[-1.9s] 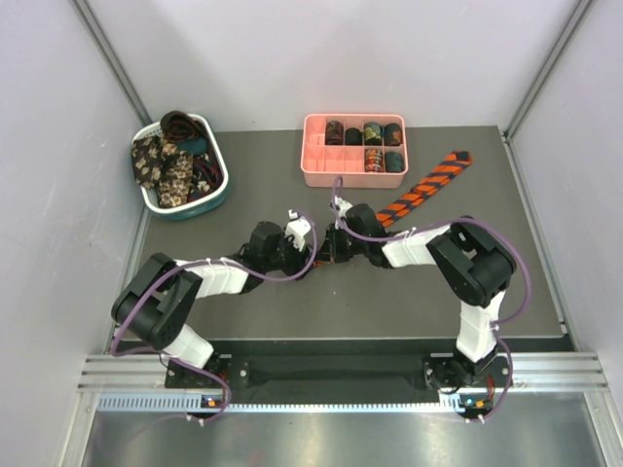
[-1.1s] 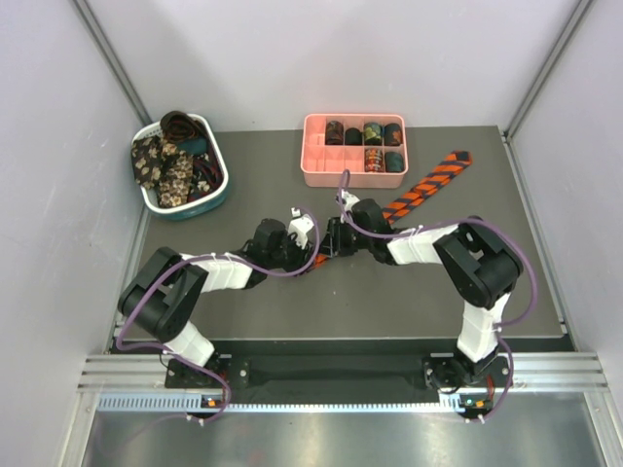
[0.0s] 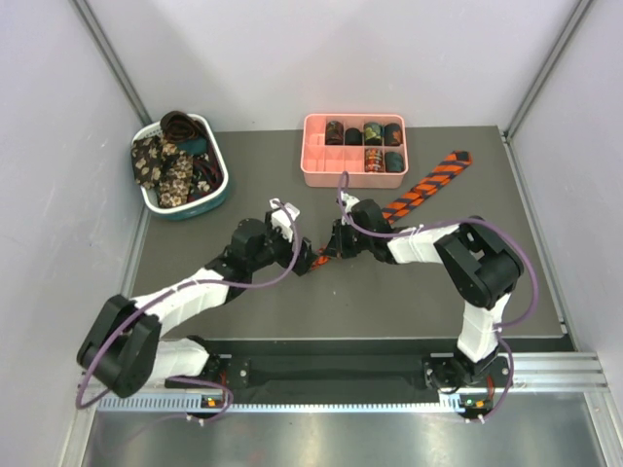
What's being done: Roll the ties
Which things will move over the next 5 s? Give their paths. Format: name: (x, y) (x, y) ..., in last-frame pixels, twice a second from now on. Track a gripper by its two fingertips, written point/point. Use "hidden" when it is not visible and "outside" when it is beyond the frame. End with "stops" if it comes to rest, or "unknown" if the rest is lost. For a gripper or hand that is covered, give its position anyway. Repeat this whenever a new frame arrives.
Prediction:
robot's left gripper: (294, 237)/(318, 255) (280, 231)/(308, 242) (302, 250)/(321, 266) (308, 256)/(320, 267) (313, 262)/(322, 269) (318, 267)/(328, 274) (322, 271)/(332, 277) (319, 271)/(336, 284) (324, 267)/(337, 277) (327, 267)/(334, 272) (329, 268)/(336, 273)
robot's right gripper: (324, 253)/(325, 253) (324, 253)/(325, 253) (324, 253)/(325, 253) (324, 253)/(325, 253) (324, 254)/(325, 253) (326, 258)/(328, 257) (329, 261)/(331, 261) (331, 264)/(333, 263) (332, 264)/(334, 263) (331, 263)/(338, 261) (347, 244)/(357, 244)

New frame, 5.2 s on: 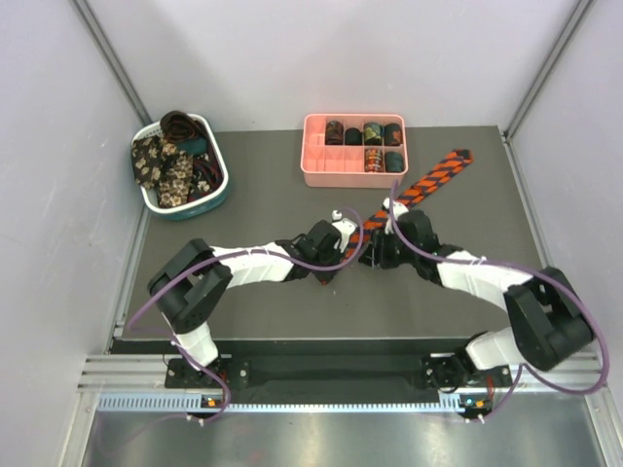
robot's left gripper: (329, 268)/(336, 272) (329, 269)/(336, 273) (330, 269)/(337, 273) (330, 269)/(337, 274) (329, 269)/(337, 274) (329, 269)/(337, 274) (326, 263)/(342, 272) (277, 229)/(301, 230) (261, 249)/(285, 246) (270, 252)/(292, 251) (294, 253)/(313, 262)
robot's right gripper: (359, 259)/(368, 258) (345, 292)/(355, 284) (306, 315)/(315, 298) (313, 290)/(318, 275) (318, 282)/(321, 268) (327, 274)/(328, 271) (327, 275)/(328, 273) (324, 279)/(325, 277) (319, 269)/(321, 266) stops

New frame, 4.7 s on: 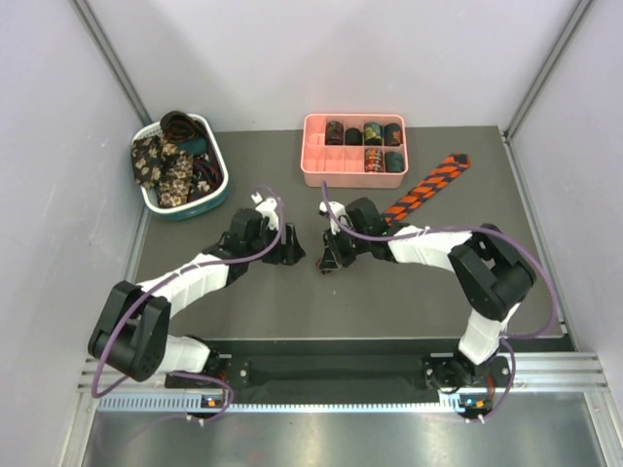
robot's left gripper: (283, 250)/(304, 253) (305, 257)/(321, 269) (318, 254)/(331, 270) (321, 257)/(329, 268) (320, 258)/(327, 268) (321, 258)/(328, 267) (322, 257)/(329, 265) (323, 258)/(329, 265) (321, 256)/(333, 271) (317, 254)/(331, 269) (319, 257)/(327, 267)
robot's right gripper: (320, 266)/(321, 265) (322, 268)/(323, 268) (318, 261)/(319, 261) (318, 262)/(319, 261) (318, 261)/(321, 260) (320, 259)/(326, 258) (321, 256)/(329, 254) (324, 257)/(327, 256) (324, 255)/(325, 255) (320, 261)/(321, 261) (317, 262)/(318, 262)

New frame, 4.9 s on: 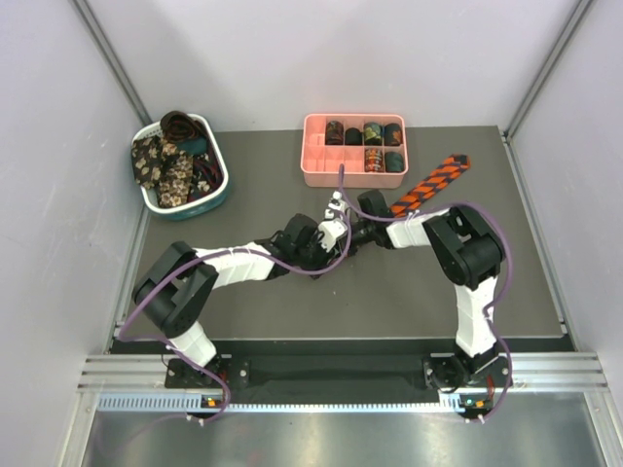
robot's right gripper: (317, 262)/(318, 262) (318, 258)/(323, 257) (320, 255)/(326, 255) (323, 252)/(329, 253) (326, 251)/(332, 252) (329, 252)/(334, 252) (328, 254)/(329, 254) (327, 258)/(327, 258) stops

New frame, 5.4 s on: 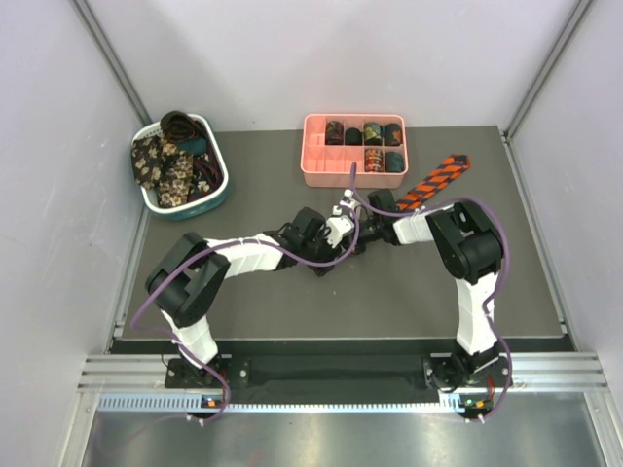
robot's right gripper: (326, 258)/(326, 258) (325, 257)/(326, 257) (329, 260)/(331, 260) (327, 256)/(333, 256) (353, 242)/(365, 244) (354, 269)/(369, 263) (313, 303)/(329, 286) (299, 287)/(307, 271) (313, 271)/(319, 258) (324, 267)/(326, 259) (325, 266)/(326, 263)

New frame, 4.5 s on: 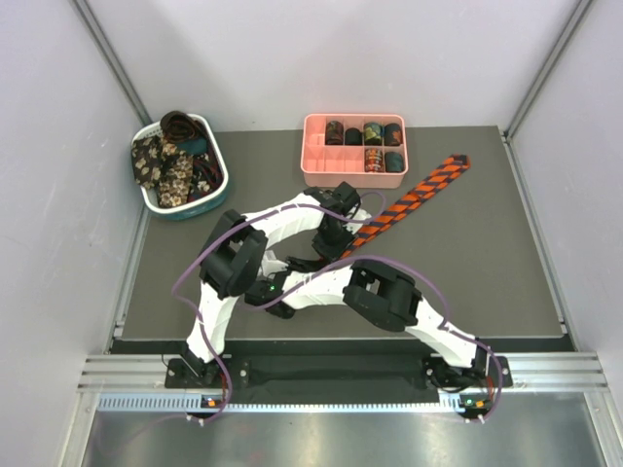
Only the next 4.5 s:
robot's left gripper: (326, 262)/(333, 268) (327, 260)/(338, 271) (300, 205)/(327, 216) (254, 206)/(285, 203) (243, 227)/(272, 219) (258, 234)/(286, 230) (287, 239)/(312, 253) (308, 243)/(325, 267) (311, 247)/(323, 270) (315, 254)/(320, 264)

